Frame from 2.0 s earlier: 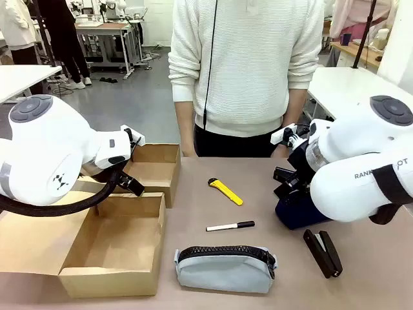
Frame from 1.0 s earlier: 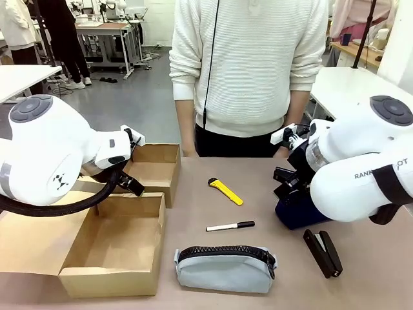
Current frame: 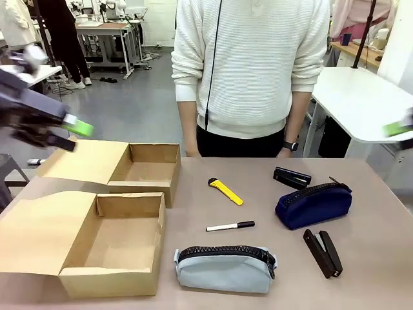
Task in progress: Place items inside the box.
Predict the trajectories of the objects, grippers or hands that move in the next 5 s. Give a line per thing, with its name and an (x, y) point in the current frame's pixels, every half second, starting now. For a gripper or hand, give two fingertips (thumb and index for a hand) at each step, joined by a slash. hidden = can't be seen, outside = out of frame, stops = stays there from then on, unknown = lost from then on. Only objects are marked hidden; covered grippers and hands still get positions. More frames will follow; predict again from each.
navy blue pencil case: (314, 205) (314, 205) (314, 205) (314, 205) (314, 205) (314, 205) (267, 161) (220, 163) (172, 166) (135, 168) (137, 170)
hand on the left: (201, 161)/(196, 170) (201, 161)/(196, 170) (201, 161)/(196, 170) (200, 161)/(195, 170) (199, 161)/(194, 170) (200, 159)/(195, 169) (231, 123)/(229, 129) (198, 134)/(193, 138) (166, 146)/(156, 147) (141, 154)/(128, 154) (151, 147)/(135, 150)
hand on the right: (276, 162)/(280, 171) (275, 162)/(279, 171) (274, 162)/(279, 171) (278, 161)/(284, 170) (301, 161)/(316, 170) (305, 187)/(313, 203) (257, 149)/(260, 157) (263, 153)/(267, 161) (270, 157)/(274, 166) (274, 160)/(279, 169) (270, 160)/(275, 169)
robot's left gripper: (97, 131)/(82, 143) outside outside outside stops
robot's right gripper: (383, 150)/(368, 136) outside outside outside outside outside outside outside (393, 157)/(382, 162) (402, 158)/(392, 162) (345, 152)/(331, 163)

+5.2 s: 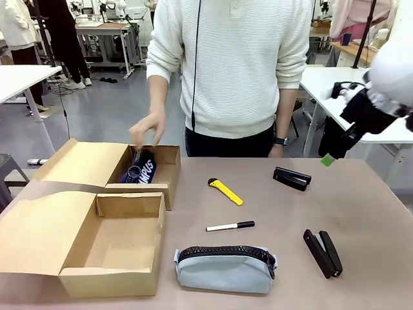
black stapler: (292, 178) (292, 178) (292, 178) (292, 178) (292, 177) (293, 175) (305, 172) (330, 182) (359, 201) (347, 211) (252, 216)
yellow utility knife: (225, 192) (225, 192) (225, 192) (225, 192) (225, 192) (225, 192) (225, 192) (218, 177) (206, 153) (181, 152) (157, 173)
hand on the left: (155, 145)/(138, 149) (168, 151)/(158, 158) (173, 156)/(168, 165) (172, 156)/(166, 165) (182, 157)/(177, 166) (201, 153)/(197, 160) (224, 176)/(217, 182) (227, 178)/(218, 185) (215, 152)/(207, 158) (188, 147)/(183, 155) (160, 164)/(157, 176)
hand on the right: (268, 160)/(273, 169) (263, 159)/(267, 168) (260, 159)/(265, 168) (262, 160)/(267, 169) (266, 159)/(270, 168) (270, 160)/(274, 169) (270, 160)/(275, 169) (270, 161)/(275, 170) stops
robot's right gripper: (337, 149)/(322, 162) (312, 148)/(300, 162) (302, 160)/(292, 171) (302, 172)/(292, 183) (293, 182)/(292, 183) (297, 177)/(292, 182) (300, 179)/(295, 183) (350, 180)/(345, 179) (380, 224)/(371, 219) (370, 220)/(361, 214) (260, 226)/(243, 215)

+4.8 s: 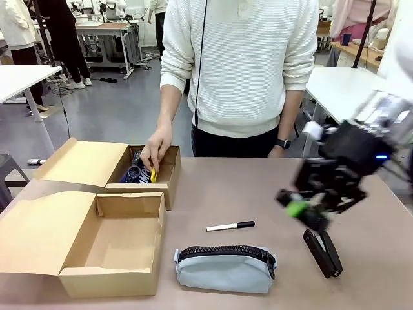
black stapler: (303, 211) (177, 223) (145, 231) (132, 227) (119, 223) (106, 226) (103, 222) (101, 260) stops
yellow utility knife: (154, 171) (161, 175) hidden hidden hidden hidden hidden hidden (165, 178) hidden hidden
hand on the left: (159, 163)/(157, 172) (162, 166)/(157, 180) (164, 161)/(156, 170) outside outside outside outside outside (233, 160)/(232, 170) outside outside
robot's right gripper: (317, 221)/(302, 214) (188, 232)/(169, 222) (148, 238)/(128, 233) (148, 230)/(128, 225) (123, 220)/(105, 215) (112, 235)/(93, 232) (120, 229)/(82, 223) (117, 223)/(75, 215) (122, 224)/(77, 214) (150, 214)/(108, 196) (143, 210)/(102, 191)

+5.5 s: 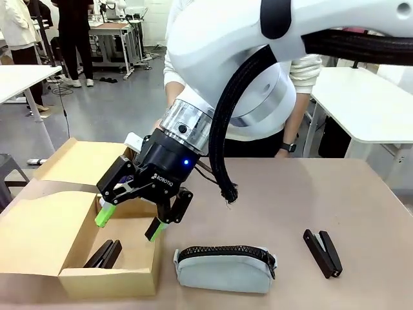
black stapler: (323, 254) (323, 254) (323, 254) (323, 254) (323, 254) (323, 254) (323, 254) (323, 254) (324, 254) (325, 254) (277, 178)
hand on the left: outside outside (196, 129)/(196, 137) (181, 153)/(176, 162) (176, 155)/(171, 164) (173, 156)/(168, 165) (178, 156)/(173, 165) (184, 156)/(178, 165) (187, 157)/(182, 166) (190, 158)/(185, 167) (214, 147)/(214, 154)
hand on the right: (273, 163)/(277, 172) (269, 162)/(274, 171) (265, 161)/(270, 170) (262, 160)/(266, 169) (258, 158)/(263, 167) (258, 158)/(262, 167) (259, 154)/(260, 163) (259, 150)/(259, 158) (281, 192)/(289, 205) (308, 245)/(328, 264) (276, 169)/(283, 189)
robot's right gripper: (146, 238)/(99, 223) (190, 196)/(157, 169) (298, 145)/(310, 101) (398, 189)/outside (410, 204)/outside (409, 203)/outside (409, 203)/outside (400, 202)/(411, 161) outside outside outside

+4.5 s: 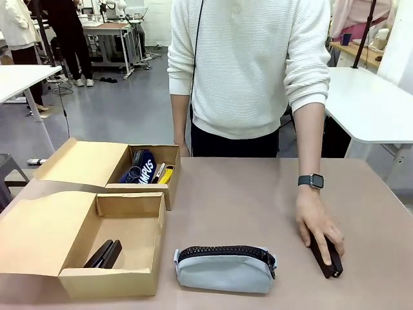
black stapler: (325, 254) (277, 178) (221, 129) (172, 148) (159, 169) (158, 174) stops
light blue pencil case: (226, 269) (226, 269) (226, 269) (226, 269) (226, 269) (226, 269) (226, 269) (226, 269) (227, 268) (228, 266) (236, 260)
hand on the left: (190, 158)/(185, 167) (214, 147)/(214, 154) (222, 132)/(219, 150) (175, 152)/(162, 164) (166, 169)/(150, 178) (189, 133)/(183, 138) (176, 149)/(171, 157) (173, 156)/(167, 165) (172, 155)/(166, 164) (170, 153)/(164, 162) (150, 139)/(135, 144)
hand on the right: (308, 245)/(328, 264) (276, 169)/(283, 189) (225, 111)/(225, 131) (260, 134)/(262, 147) outside outside outside outside outside outside (152, 139)/(152, 152)
robot's right gripper: outside outside (402, 187)/(408, 183) (292, 220)/(283, 240) (267, 230)/(260, 254) (237, 231)/(234, 264) (226, 233)/(225, 266) (224, 249)/(223, 278) (226, 256)/(224, 276) (227, 262)/(227, 266) (235, 257)/(234, 259)

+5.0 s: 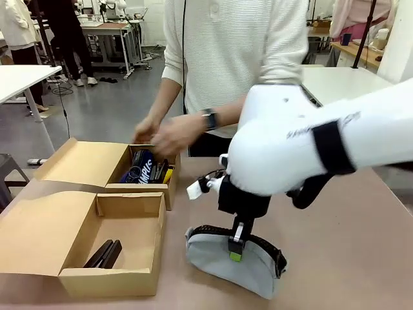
light blue pencil case: (236, 260) (254, 248) (256, 223) (246, 192) (271, 199) (302, 200) (297, 210) (263, 213) (180, 207) (140, 208) (138, 212)
cardboard box with hinged lid: (116, 171) (116, 171) (128, 160) (143, 167) (143, 174) stops
hand on the left: (150, 139)/(135, 144) (112, 131)/(114, 142) (116, 101)/(119, 116) (164, 116)/(143, 126) (176, 141)/(164, 143) (181, 148)/(173, 149) (186, 152)/(180, 153) (179, 153)/(173, 159) (170, 154)/(165, 163) outside outside
hand on the right: (152, 139)/(152, 152) (77, 154)/(66, 175) (97, 126)/(79, 156) (148, 142)/(133, 163) (163, 163)/(168, 176) (172, 167)/(176, 178) (201, 152)/(205, 164) outside outside outside outside
robot's right gripper: (235, 257)/(234, 259) (248, 244)/(245, 244) (252, 218)/(249, 217) (234, 191)/(231, 189) (267, 192)/(265, 190) (296, 193)/(294, 190) (290, 204)/(287, 202) (271, 213)/(268, 211) (161, 201)/(157, 199) (143, 197)/(139, 195) (137, 202)/(134, 200)

